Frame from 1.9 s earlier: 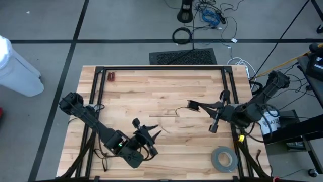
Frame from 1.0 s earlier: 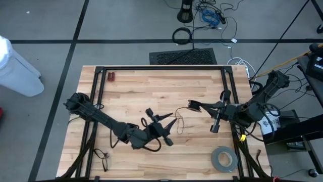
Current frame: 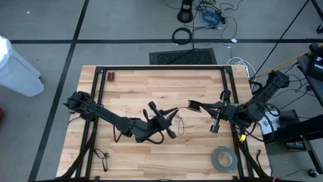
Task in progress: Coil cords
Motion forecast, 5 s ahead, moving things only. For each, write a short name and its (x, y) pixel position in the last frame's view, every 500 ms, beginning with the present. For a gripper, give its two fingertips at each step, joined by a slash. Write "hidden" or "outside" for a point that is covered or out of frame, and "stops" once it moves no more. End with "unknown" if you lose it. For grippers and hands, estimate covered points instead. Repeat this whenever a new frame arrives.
small black wire spool: (194, 106) (191, 105) (187, 104) (185, 104) (188, 106) (195, 109) (194, 108) (194, 109) (193, 112) (192, 115) (191, 116)
thin dark wire: (181, 120) (180, 121) (180, 122) (178, 120) (168, 124) (177, 125) (183, 124) (185, 124) (185, 126) stops
robot's left gripper: (177, 107)/(178, 109) (180, 108)/(180, 108) (185, 116)/(185, 116) (177, 119)/(177, 119) (159, 120)/(159, 120) (153, 131)/(156, 135) (175, 116)/(177, 120) (180, 111)/(182, 115) (183, 115)/(184, 121) (179, 115)/(178, 120) (185, 117)/(185, 122)
robot's right gripper: (200, 105)/(200, 105) (200, 106)/(200, 106) (194, 104)/(194, 104) (191, 103)/(191, 103) (194, 105)/(194, 105) (201, 107)/(201, 107) (201, 106)/(201, 106) (201, 107)/(201, 107) (200, 110)/(200, 110) (199, 110)/(199, 110) (197, 112)/(197, 112)

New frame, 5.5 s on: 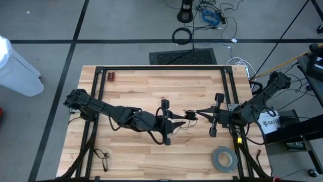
small black wire spool: (190, 115) (191, 115) (190, 115) (190, 114) (184, 111) (180, 114) (178, 119) (176, 124) (175, 130) (173, 136) (177, 144)
thin dark wire: (184, 127) (184, 127) (184, 127) (184, 126) (182, 126) (180, 126) (179, 127) (177, 129) (180, 133) (181, 134) (173, 132)
robot's left gripper: (185, 118)/(185, 122) (186, 118)/(186, 119) (185, 116)/(185, 121) (185, 115)/(185, 115) (181, 114)/(181, 114) (174, 119)/(174, 119) (173, 122)/(173, 122) (172, 127)/(172, 127) (170, 132)/(170, 132) (168, 139)/(168, 139) (171, 147)/(171, 147)
robot's right gripper: (196, 111)/(196, 111) (196, 111)/(196, 111) (196, 111)/(196, 111) (196, 111)/(196, 111) (199, 110)/(200, 106) (189, 124)/(190, 118) (184, 130)/(184, 125) (186, 133)/(186, 132) (189, 136)/(189, 136) (193, 134)/(193, 134) (182, 124)/(182, 124)

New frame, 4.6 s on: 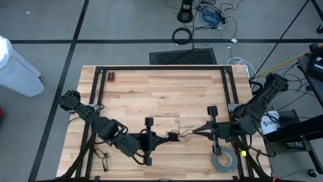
small black wire spool: (173, 137) (176, 145) (173, 143) (168, 133) (166, 131) (166, 129) (166, 130) (166, 133) (166, 138) (167, 141) (167, 142)
thin dark wire: (181, 134) (172, 133) (174, 134) (179, 135) (176, 137) (176, 139) (176, 139) (176, 138) (176, 136) (176, 134) (175, 133)
robot's left gripper: (168, 140)/(168, 140) (171, 148)/(171, 148) (167, 148)/(167, 148) (162, 137)/(162, 137) (160, 135)/(160, 135) (161, 133)/(161, 133) (161, 134)/(161, 134) (161, 134)/(161, 134) (161, 139)/(161, 139) (162, 144)/(162, 144) (164, 146)/(164, 146)
robot's right gripper: (192, 132)/(192, 132) (181, 124)/(181, 124) (188, 128)/(188, 128) (197, 133)/(197, 133) (202, 141)/(202, 139) (192, 158)/(190, 151) (180, 145)/(180, 135) (178, 138)/(178, 134) (181, 137)/(181, 137) (184, 135)/(184, 135) (175, 130)/(175, 130)

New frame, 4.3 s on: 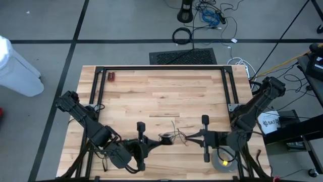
thin dark wire: (176, 135) (175, 134) (174, 132) (173, 131) (175, 132) (177, 132) (180, 141) (177, 139) (176, 139) (176, 138) (177, 137)
robot's left gripper: (161, 143)/(161, 143) (164, 145)/(164, 145) (164, 150)/(164, 150) (161, 147)/(161, 147) (158, 142)/(158, 142) (157, 142)/(157, 142) (158, 141)/(158, 141) (159, 141)/(159, 141) (159, 141)/(159, 141) (159, 142)/(159, 142) (159, 145)/(159, 145)
robot's right gripper: (185, 138)/(185, 138) (181, 130)/(181, 130) (173, 127)/(173, 127) (182, 129)/(182, 129) (191, 134)/(191, 134) (198, 141)/(198, 139) (188, 148)/(189, 141) (175, 148)/(176, 138) (169, 144)/(170, 136) (171, 141)/(171, 141) (181, 138)/(181, 138)

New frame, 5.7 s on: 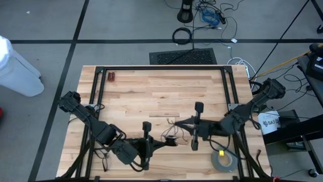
small black wire spool: (171, 142) (173, 145) (157, 124) (147, 113) (150, 110) (156, 107) (155, 106) (151, 112) (151, 104) (151, 98) (149, 98)
thin dark wire: (174, 132) (172, 131) (172, 133) (167, 132) (166, 132) (166, 131) (164, 131) (162, 132) (163, 130) stops
robot's left gripper: (165, 144)/(165, 144) (167, 146)/(167, 146) (150, 126)/(150, 126) (142, 114)/(142, 114) (145, 112)/(145, 112) (154, 117)/(154, 117) (147, 107)/(147, 107) (149, 115)/(149, 115) (148, 107)/(148, 107) (148, 102)/(148, 102) (146, 102)/(146, 102)
robot's right gripper: (175, 124)/(175, 124) (168, 117)/(168, 117) (176, 121)/(176, 121) (184, 131)/(184, 129) (176, 138)/(176, 133) (172, 135)/(173, 125) (170, 136)/(170, 126) (168, 132)/(168, 122) (157, 123)/(157, 114) (140, 119)/(141, 110) (140, 117)/(141, 115)

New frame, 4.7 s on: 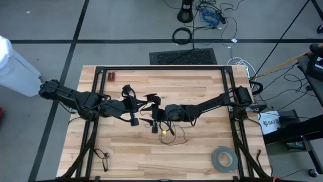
small black wire spool: (151, 98) (148, 99) (147, 99) (146, 100) (146, 102) (151, 109) (154, 112) (150, 110) (144, 108) stops
thin dark wire: (164, 128) (164, 128) (166, 127) (170, 126) (172, 124) (171, 119) (171, 121) (170, 123) (167, 124) stops
robot's left gripper: (147, 102)/(147, 102) (145, 102)/(145, 102) (144, 103)/(144, 103) (142, 103)/(142, 103) (143, 107)/(143, 107) (147, 112)/(147, 112) (150, 114)/(150, 114) (143, 115)/(143, 115) (137, 110)/(137, 110) stops
robot's right gripper: (140, 118)/(141, 110) (142, 117)/(142, 117) (158, 110)/(158, 110) (170, 103)/(170, 103) (170, 101)/(170, 101) (163, 88)/(163, 88) (151, 95)/(151, 95) (165, 110)/(165, 110) (174, 123)/(174, 122) (167, 123)/(167, 119) (158, 122)/(158, 117)

